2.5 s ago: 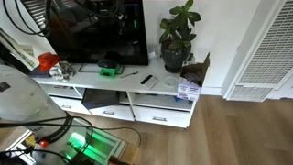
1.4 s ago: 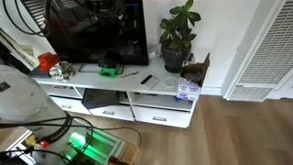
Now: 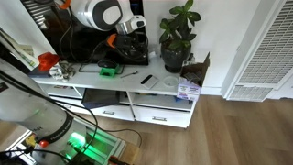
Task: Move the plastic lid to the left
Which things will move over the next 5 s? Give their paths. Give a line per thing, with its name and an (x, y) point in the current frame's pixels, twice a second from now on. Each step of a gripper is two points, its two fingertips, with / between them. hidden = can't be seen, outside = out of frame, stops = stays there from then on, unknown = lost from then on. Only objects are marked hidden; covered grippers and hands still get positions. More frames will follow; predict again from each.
clear round plastic lid: (171, 82) (171, 82) (171, 82) (171, 82) (171, 82) (171, 82) (171, 82) (171, 82) (171, 82) (170, 80) (164, 77)
gripper: (145, 60)/(132, 58) (154, 64)/(142, 63) (159, 67)/(146, 65) (159, 68)/(147, 66) (162, 74)/(151, 71) (167, 78)/(156, 75) (168, 79)/(159, 75) (168, 81)/(161, 77) (166, 81)/(164, 79) (165, 78)/(164, 78) (159, 72)/(158, 72)

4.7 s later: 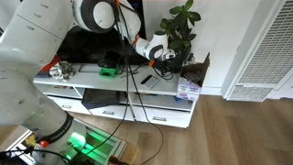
clear round plastic lid: (169, 79) (161, 76) (147, 76) (143, 77) (135, 73) (111, 67) (83, 64) (67, 64) (67, 65) (66, 73) (71, 75)
gripper: (164, 75)/(163, 75) (155, 72)/(155, 72) (141, 73)/(140, 73) (136, 74)/(135, 74) (130, 71)/(129, 71) (104, 67)/(104, 68) (77, 65)/(77, 66) (60, 66)/(59, 67) (60, 67)/(59, 67) (59, 76)/(59, 76) (69, 78)/(69, 79)

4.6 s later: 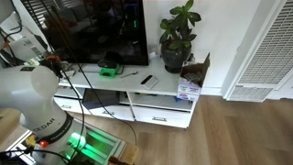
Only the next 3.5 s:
clear round plastic lid: (67, 74) (72, 75) (74, 74) (76, 74) (79, 76) stops
gripper: (62, 77)/(61, 77) (69, 79)/(69, 79) (70, 79)/(70, 80) (75, 76)/(74, 77) (76, 79)/(76, 79) (77, 79)/(77, 80) (77, 77)/(76, 80) (77, 69)/(71, 75)

